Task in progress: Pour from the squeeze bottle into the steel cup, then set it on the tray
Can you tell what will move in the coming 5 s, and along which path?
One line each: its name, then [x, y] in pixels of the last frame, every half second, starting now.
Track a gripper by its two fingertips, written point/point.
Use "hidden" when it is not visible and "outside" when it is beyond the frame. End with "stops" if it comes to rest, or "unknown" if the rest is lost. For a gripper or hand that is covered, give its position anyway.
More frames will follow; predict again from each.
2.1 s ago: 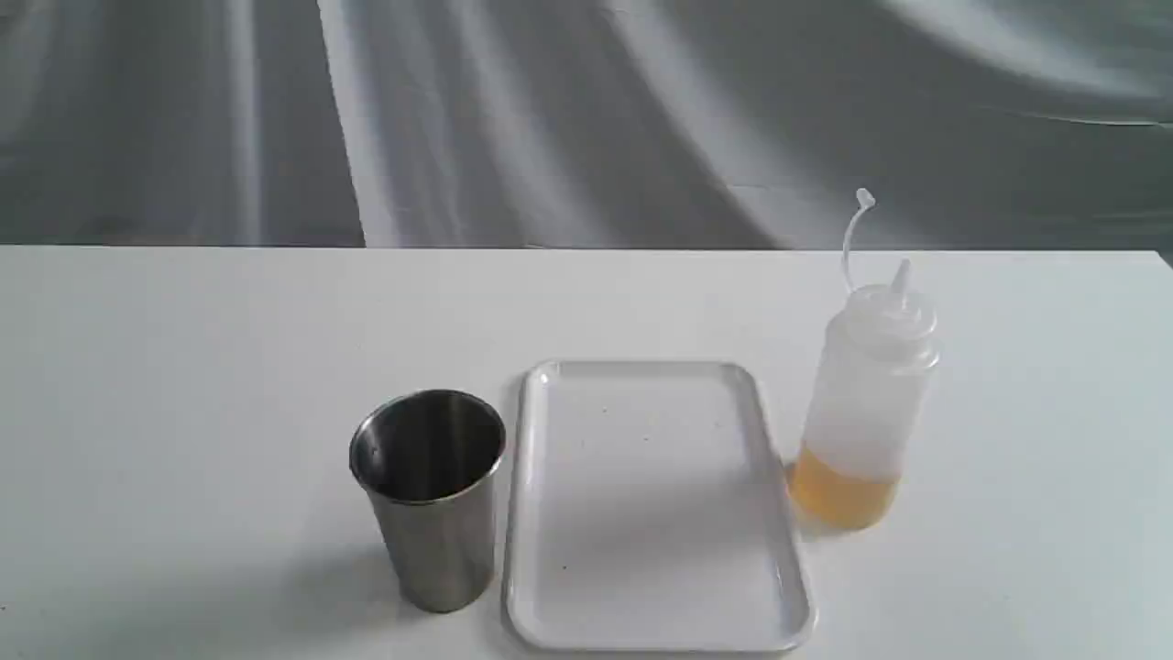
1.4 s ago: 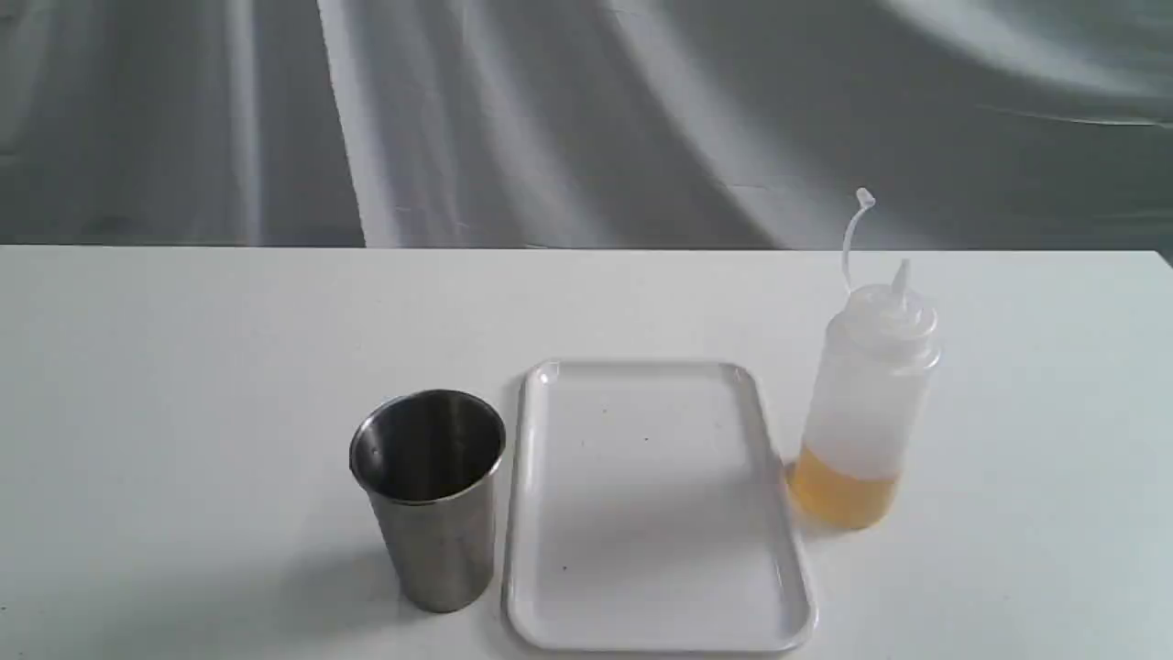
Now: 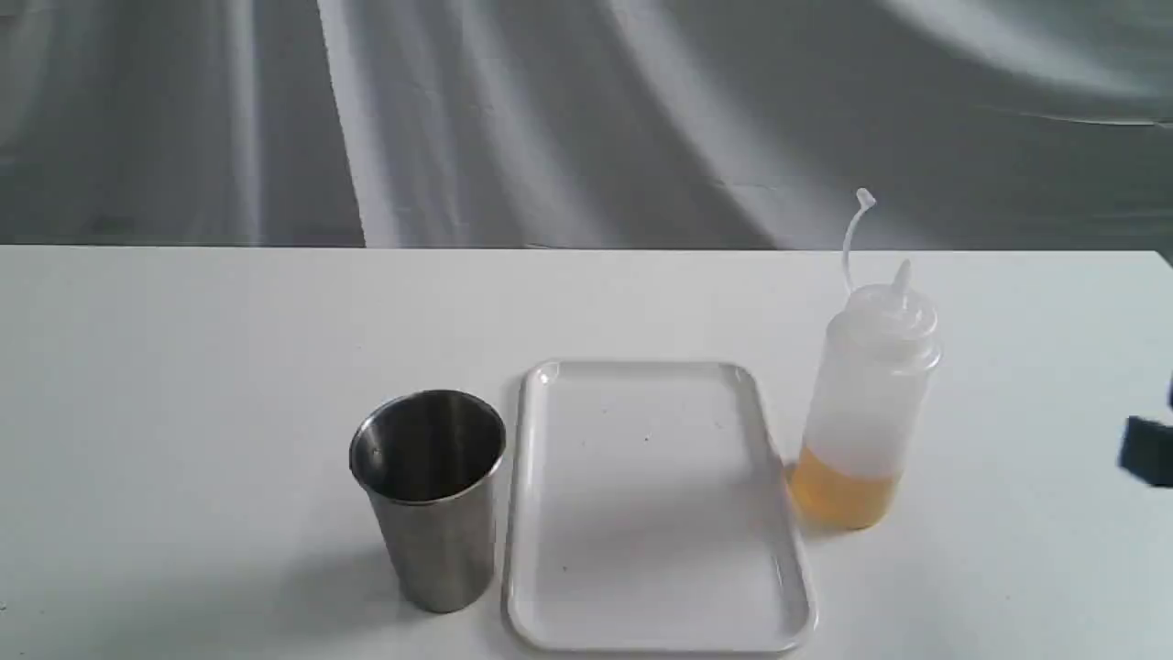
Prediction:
translucent squeeze bottle with amber liquid: [867, 407] [867, 407] [867, 407] [867, 407] [867, 407] [867, 407] [867, 406] [871, 395] [884, 363] [887, 307] [786, 283]
robot's right gripper: outside [951, 460]/[951, 460] [910, 473]/[959, 459] [857, 489]/[1008, 444] [821, 483]/[960, 445] [789, 433]/[921, 407] [793, 405]/[908, 391] [806, 398]/[896, 395] [830, 358]/[928, 332] [849, 302]/[950, 255] [717, 296]/[804, 205]

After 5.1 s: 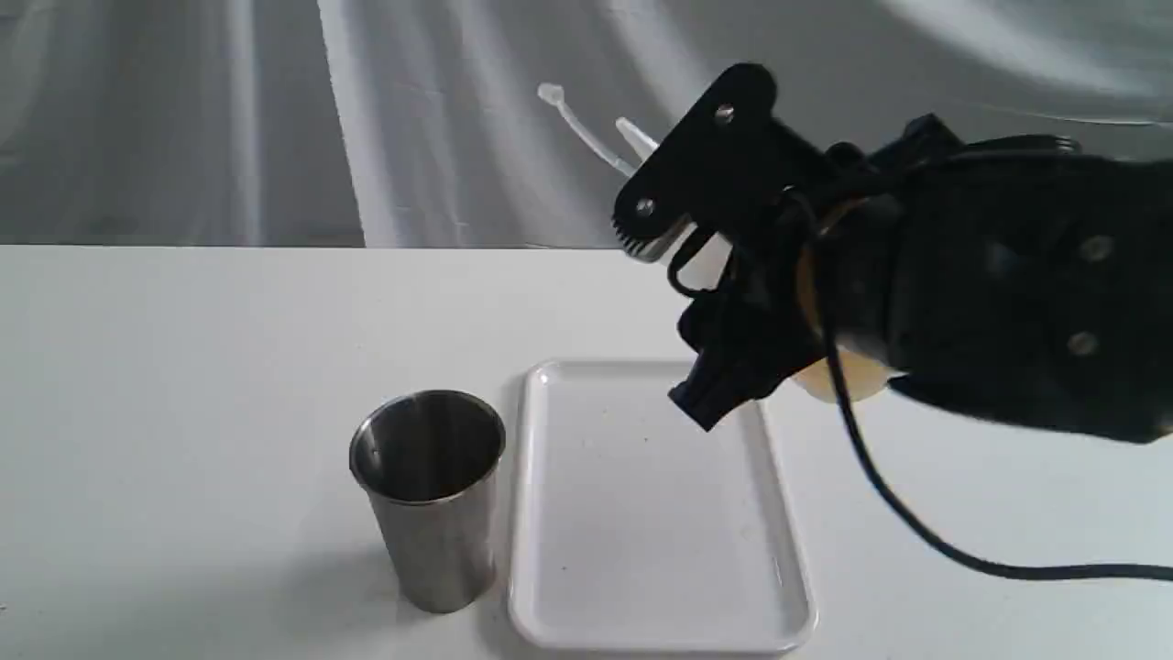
translucent squeeze bottle with amber liquid: [766, 279] [671, 271] [635, 290] [637, 323] [628, 332] [625, 345] [621, 357] [619, 365] [607, 338] [592, 293] [592, 280]
robot's right gripper: [712, 318]/[793, 222] [591, 362]/[642, 249] [600, 313]/[649, 201] [618, 373]/[653, 267] [606, 365]/[639, 264] [617, 378]/[644, 280] [605, 404]/[631, 306] [607, 404]/[633, 305] [608, 389]/[628, 289] [600, 337]/[584, 232] [613, 333]/[569, 234]

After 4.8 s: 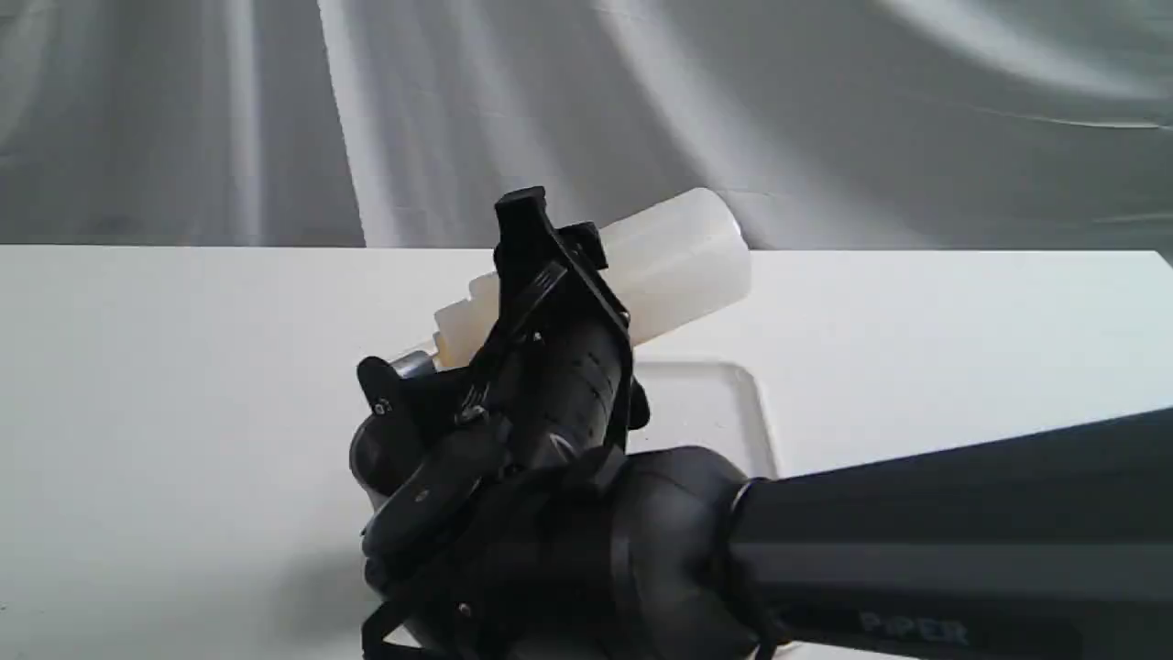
translucent squeeze bottle with amber liquid: [592, 284] [592, 273] [586, 264] [583, 259] [581, 257] [581, 257] [581, 257] [581, 257] [592, 269] [616, 268] [660, 251]
robot's right gripper: [608, 336]/[576, 234] [613, 322]/[557, 228] [610, 311]/[548, 221] [609, 306]/[542, 218] [607, 299]/[537, 214] [608, 298]/[535, 214] [609, 297]/[533, 215] [608, 299]/[536, 215] [608, 323]/[567, 223] [610, 315]/[627, 206] [636, 296]/[693, 192]

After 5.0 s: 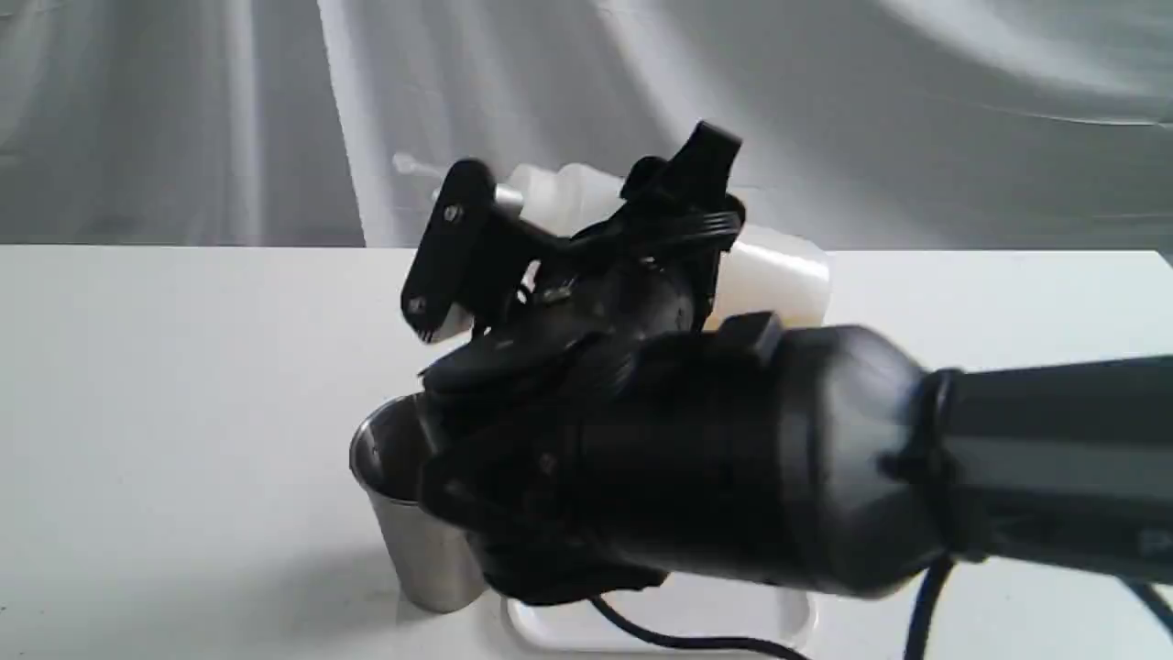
translucent squeeze bottle with amber liquid: [660, 251] [685, 282] [710, 313] [729, 315] [724, 205] [686, 281] [667, 341] [663, 394] [662, 411] stops
robot's right gripper: [636, 296]/[693, 192] [701, 167]/[827, 90] [677, 312]/[804, 250] [645, 327]/[760, 292] [664, 227]/[764, 189] [622, 314]/[710, 284] [623, 353]/[709, 329] [606, 406]/[690, 378] [607, 419]/[690, 390] stops

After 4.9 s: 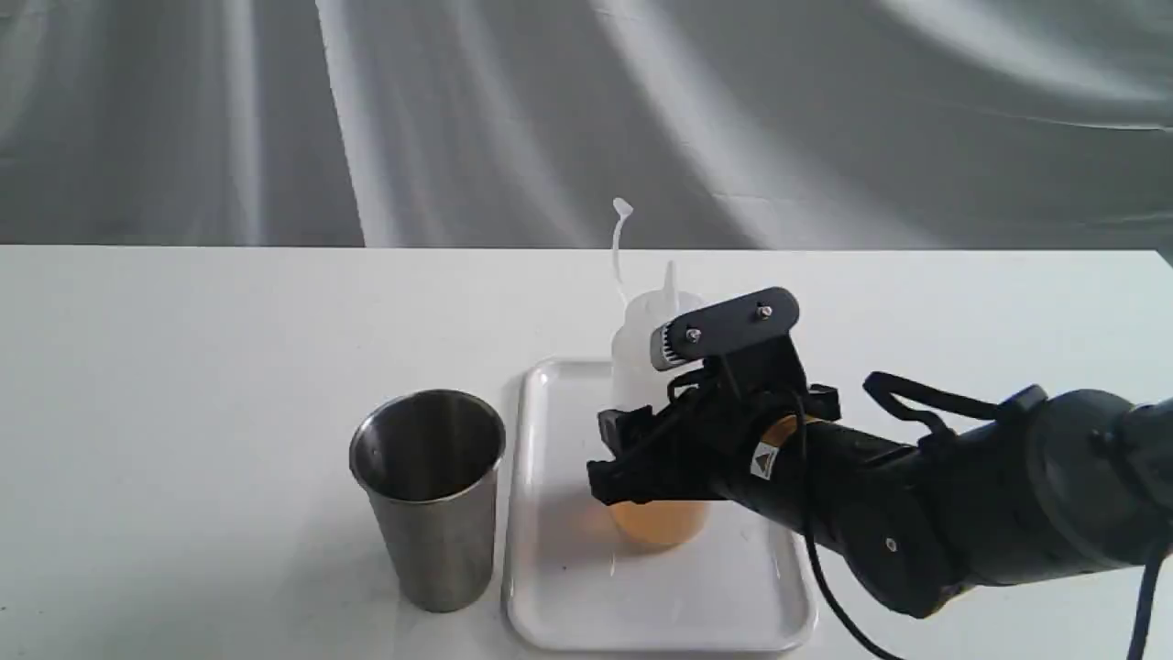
robot's right gripper: [608, 426]/[691, 397] [587, 409]/[709, 367] [644, 269]/[792, 226] [891, 283]/[1058, 203] [1030, 269]/[1031, 269] [991, 385]/[991, 385] outside outside outside outside outside

